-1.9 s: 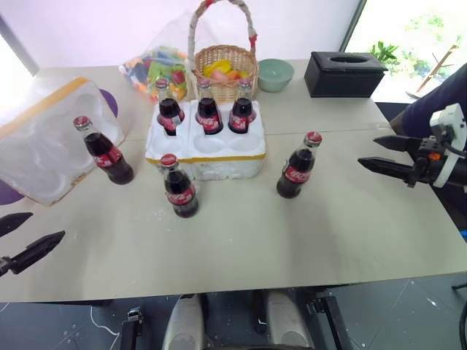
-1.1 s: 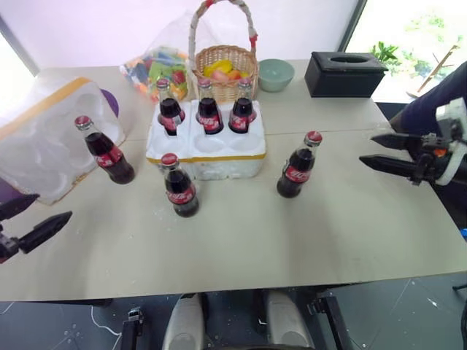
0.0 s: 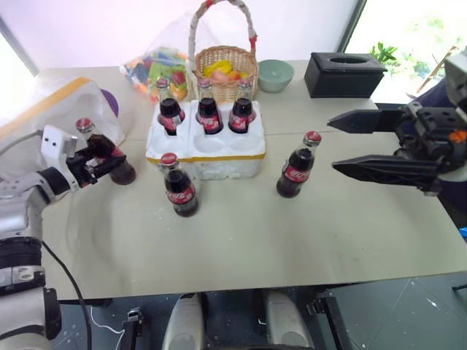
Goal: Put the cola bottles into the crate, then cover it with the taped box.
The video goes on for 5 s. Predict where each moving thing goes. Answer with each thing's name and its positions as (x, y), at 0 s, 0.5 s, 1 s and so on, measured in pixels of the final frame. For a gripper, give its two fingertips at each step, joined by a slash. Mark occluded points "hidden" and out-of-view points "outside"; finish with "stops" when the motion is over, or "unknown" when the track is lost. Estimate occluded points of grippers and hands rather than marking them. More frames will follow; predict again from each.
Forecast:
glass cola bottle: (108, 155) (98, 121) (155, 104) (153, 113) (171, 134) stops
glass cola bottle: (180, 188) (180, 188) (180, 188) (180, 188) (180, 188) (180, 188) (180, 188) (180, 188) (195, 132) (211, 91) (202, 111)
left gripper: (101, 146)/(127, 156) (96, 113)/(123, 129) (152, 101)/(177, 114) (148, 107)/(173, 123) (159, 118)/(175, 142) (123, 106)/(127, 137) (120, 134)/(122, 167) (117, 161)/(117, 198) (121, 157)/(123, 193) (128, 152)/(132, 187) (130, 134)/(137, 168)
right gripper: (327, 123)/(331, 165) (324, 132)/(321, 168) (331, 133)/(320, 164) (334, 131)/(318, 160) (312, 140)/(298, 171) (260, 166)/(250, 202) (220, 169)/(206, 201) (180, 173)/(163, 200) (193, 124)/(175, 144) (208, 86)/(192, 100) (202, 106)/(186, 121)

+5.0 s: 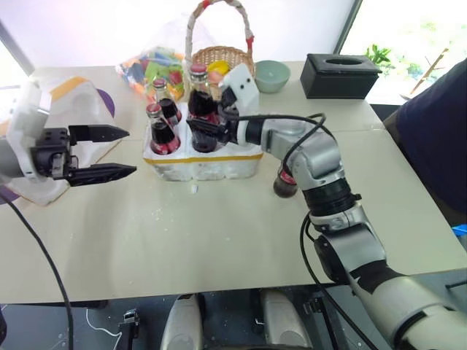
glass cola bottle: (202, 111) (205, 136) (209, 135) stops
glass cola bottle: (298, 168) (298, 168) (298, 168) (298, 168) (298, 167) (300, 164) (279, 149) (253, 132) (247, 133) stops
left gripper: (130, 134)/(137, 168) (130, 127)/(138, 161) (144, 127)/(149, 161) (161, 124)/(163, 157) (174, 122)/(174, 157) (175, 122)/(176, 157) (161, 123)/(165, 157) (142, 125)/(152, 158) (52, 128)/(70, 160) outside outside
right gripper: (202, 106)/(186, 121) (207, 120)/(190, 140) (239, 87)/(216, 108) (292, 141)/(268, 159) (321, 178)/(296, 191) (305, 160)/(283, 171) (279, 145)/(260, 157) (252, 130)/(234, 144) (281, 107)/(264, 130) (312, 83)/(299, 110) (324, 86)/(308, 111)

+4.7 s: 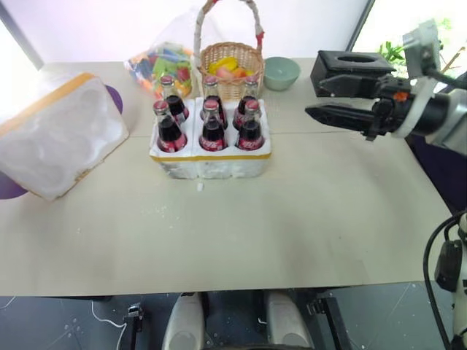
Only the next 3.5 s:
yellow-taped foam box lid: (53, 141) (51, 138) (49, 135) (55, 110) (89, 26) (200, 87) (204, 99) (208, 108)
left gripper: outside outside (15, 173)/(23, 189) (15, 145)/(24, 161) (42, 51)/(52, 63) (124, 81)/(131, 93) (107, 123)/(119, 140) (86, 166)/(101, 180)
right gripper: (318, 84)/(305, 109) (327, 87)/(310, 111) (336, 90)/(315, 113) (337, 97)/(316, 121) (337, 118)/(318, 143) (338, 118)/(316, 140) (338, 125)/(317, 145) (341, 129)/(320, 148)

